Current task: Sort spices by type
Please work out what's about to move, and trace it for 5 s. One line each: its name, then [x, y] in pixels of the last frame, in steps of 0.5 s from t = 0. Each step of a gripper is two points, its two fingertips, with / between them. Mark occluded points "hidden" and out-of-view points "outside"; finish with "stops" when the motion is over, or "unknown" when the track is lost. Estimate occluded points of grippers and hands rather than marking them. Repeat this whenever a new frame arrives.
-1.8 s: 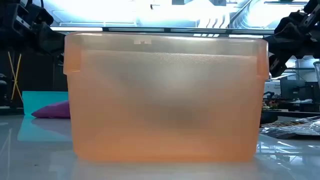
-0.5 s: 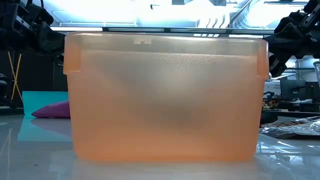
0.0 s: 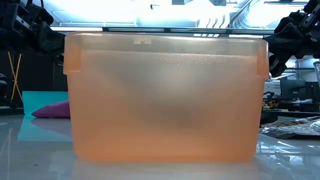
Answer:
right gripper: [251, 49]/[274, 76] [251, 49]/[274, 76] [251, 49]/[274, 76] [248, 41]/[274, 72] [254, 19]/[285, 75] [242, 67]/[266, 82] [226, 92]/[251, 100] [223, 107]/[245, 111] [227, 111]/[243, 113] [226, 100]/[234, 101] [204, 82]/[212, 83]

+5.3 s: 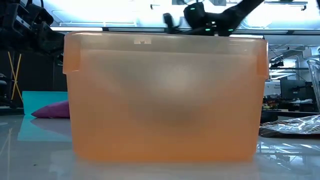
right gripper: [178, 78]/[185, 79] [133, 80]/[139, 81] [116, 87]/[124, 88] [107, 90]/[127, 93] [147, 80]/[167, 82] [205, 51]/[225, 53] [267, 47]/[271, 54] [297, 94]/[278, 102] [298, 114]/[283, 115] [299, 118]/[291, 116] [185, 75]/[191, 75]

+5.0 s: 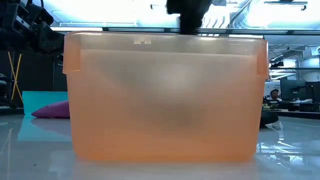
right gripper: [185, 75]/[191, 75] [125, 78]/[131, 79] [105, 87]/[113, 89] [114, 82]/[134, 86] [147, 73]/[170, 75] [190, 79]/[212, 81] [232, 86]/[254, 86] [238, 92]/[260, 92] [235, 98]/[257, 98] [233, 104]/[254, 104] [230, 110]/[250, 110]

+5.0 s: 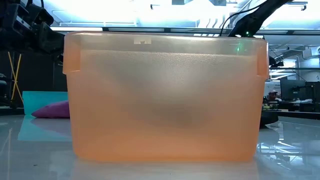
right gripper: [230, 110]/[250, 110] [233, 112]/[246, 112] [233, 110]/[241, 110] [229, 101]/[237, 101] [227, 87]/[235, 87] [227, 73]/[235, 73] [227, 81]/[235, 81] [221, 95]/[229, 95] [214, 98]/[236, 98] outside outside

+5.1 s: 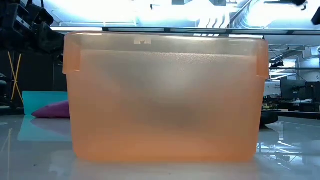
clear plastic container: hidden [318, 76] [314, 88] [314, 90] stops
left gripper: [86, 60]/[73, 73] [86, 60]/[73, 73] [86, 60]/[73, 73] [86, 60]/[73, 73] [86, 60]/[73, 73] [86, 60]/[73, 73] [84, 53]/[71, 68] [75, 16]/[65, 46] outside outside outside
right gripper: outside [293, 46]/[319, 56] [277, 47]/[312, 60] [279, 47]/[315, 62] [266, 50]/[299, 65] [227, 60]/[251, 68] [191, 62]/[211, 66] [171, 36]/[205, 46] [168, 29]/[203, 40] [174, 35]/[203, 44] [181, 41]/[204, 48]

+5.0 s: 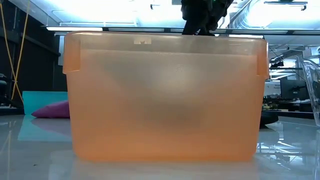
jar with dark green label: hidden hidden hidden hidden hidden hidden [8, 35] [119, 18] [190, 15] [200, 12] [202, 12]
left gripper: outside outside outside outside outside outside [1, 24]/[14, 16] [104, 19]/[123, 13] [179, 11]/[155, 17] [185, 5]/[161, 14] [187, 4]/[163, 12]
right gripper: [181, 41]/[204, 48] [179, 40]/[204, 47] [177, 38]/[204, 46] [177, 38]/[204, 46] [178, 38]/[205, 46] [180, 35]/[204, 46] [182, 30]/[202, 45] [209, 15]/[242, 13] [270, 24]/[301, 7] outside [285, 28]/[318, 32]

